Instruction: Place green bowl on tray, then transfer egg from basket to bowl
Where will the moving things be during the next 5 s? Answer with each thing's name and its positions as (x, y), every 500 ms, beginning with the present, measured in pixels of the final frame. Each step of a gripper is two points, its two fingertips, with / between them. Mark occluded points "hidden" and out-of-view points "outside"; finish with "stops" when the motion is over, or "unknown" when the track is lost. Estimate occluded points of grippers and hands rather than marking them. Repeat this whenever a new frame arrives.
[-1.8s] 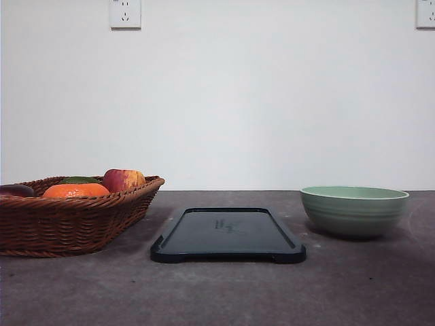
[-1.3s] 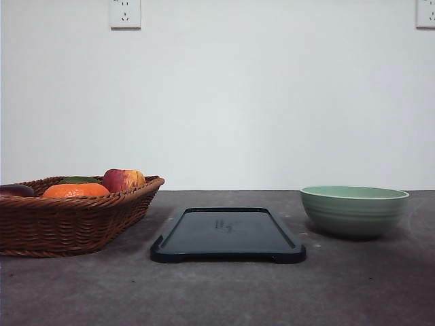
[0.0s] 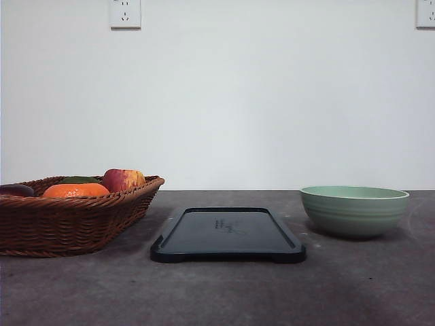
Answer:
green bowl: (354, 212) (354, 212) (354, 212) (354, 212) (354, 212) (354, 211) (339, 181) (293, 160) (234, 184) (226, 196) (225, 207)
robot's left gripper: outside (18, 64)/(18, 64) (16, 76)/(35, 63) stops
robot's right gripper: outside (395, 67)/(395, 67) (380, 90)/(397, 97) (398, 118)/(418, 123) (380, 152)/(399, 156) (383, 202)/(395, 204) (392, 186)/(392, 186) (316, 136)/(316, 136) (262, 173)/(262, 173) (247, 201)/(267, 204) (249, 116)/(267, 121)

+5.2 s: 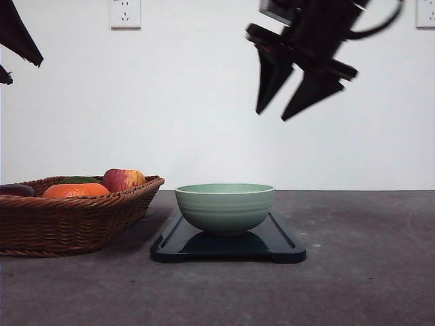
brown egg: hidden hidden hidden hidden hidden hidden hidden hidden hidden (73, 164) (124, 136)
robot's left gripper: (14, 78)/(34, 65) (15, 77)/(35, 64) (12, 71)/(38, 61) (63, 144)/(88, 140) (71, 199)/(96, 198) (72, 213)/(101, 212) (72, 214)/(100, 213) (70, 221)/(99, 221) (77, 221)/(93, 221) (77, 196)/(93, 195) (122, 140)/(137, 136)
robot's right gripper: (259, 116)/(277, 122) (322, 125)/(340, 130) (344, 121)/(362, 125) (346, 121)/(365, 124) (349, 122)/(368, 124) stops

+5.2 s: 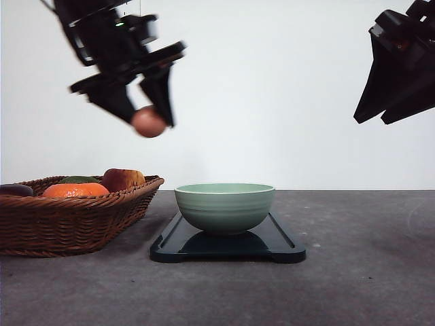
brown egg: (150, 122) (205, 123) (220, 169) (226, 192) hidden hidden hidden hidden hidden hidden hidden
robot's left gripper: (160, 131)/(175, 127) (215, 138)/(230, 133) (230, 184)/(246, 181) (236, 206)/(253, 204) (233, 220)/(258, 218) (228, 191)/(260, 186) (204, 129)/(235, 119) (114, 103)/(145, 90) (17, 115)/(52, 99) (35, 101)/(35, 101) (10, 80)/(10, 80)
robot's right gripper: (352, 122)/(371, 125) (352, 122)/(371, 125) (352, 122)/(371, 125) (352, 122)/(371, 125) (352, 122)/(371, 125) (352, 123)/(371, 125) (357, 130)/(376, 132) (356, 129)/(375, 132) (343, 117)/(362, 120) (350, 118)/(351, 118) (344, 107)/(345, 107)

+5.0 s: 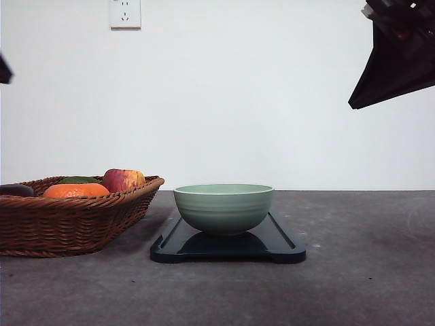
robot's left gripper: (10, 80)/(10, 80) outside outside stops
robot's right gripper: (344, 107)/(345, 107) (339, 97)/(340, 97) (339, 97)/(340, 97) (339, 97)/(340, 97) outside outside outside stops

